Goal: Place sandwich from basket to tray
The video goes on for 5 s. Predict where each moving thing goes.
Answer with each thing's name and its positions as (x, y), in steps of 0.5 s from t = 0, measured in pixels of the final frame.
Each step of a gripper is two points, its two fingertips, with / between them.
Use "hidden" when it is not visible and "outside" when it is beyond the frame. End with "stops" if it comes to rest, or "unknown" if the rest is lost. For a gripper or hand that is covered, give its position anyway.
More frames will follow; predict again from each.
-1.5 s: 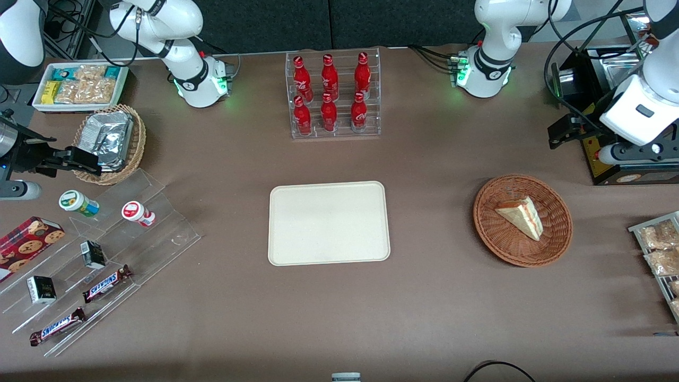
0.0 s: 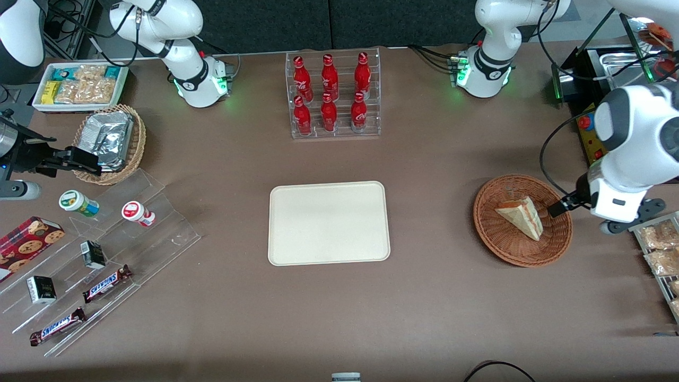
triangular sandwich: (522, 216) (522, 216) (522, 216) (522, 216) (522, 216) (506, 213) (490, 210) (449, 207) (393, 208) (365, 211) (359, 212)
gripper: (552, 213)/(581, 196) (534, 220)/(552, 199) (526, 220)/(541, 198) (520, 219)/(535, 197) (516, 218)/(527, 199) (520, 214)/(524, 206) (513, 202)/(519, 195) (442, 190)/(448, 187) (384, 190)/(390, 189) (360, 198)/(366, 197) (357, 201)/(363, 200)

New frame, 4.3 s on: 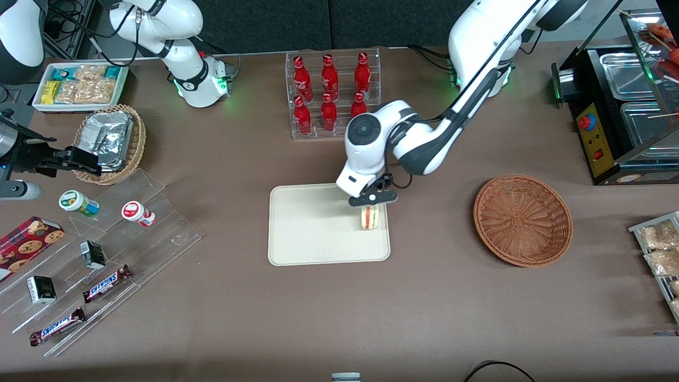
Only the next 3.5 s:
gripper: (368, 194)/(373, 193) (357, 200)/(363, 199) (354, 202)/(366, 200) (349, 206)/(378, 200) (377, 209)/(409, 195) (451, 196)/(485, 175) (501, 182)/(540, 165) (566, 141)/(611, 135)

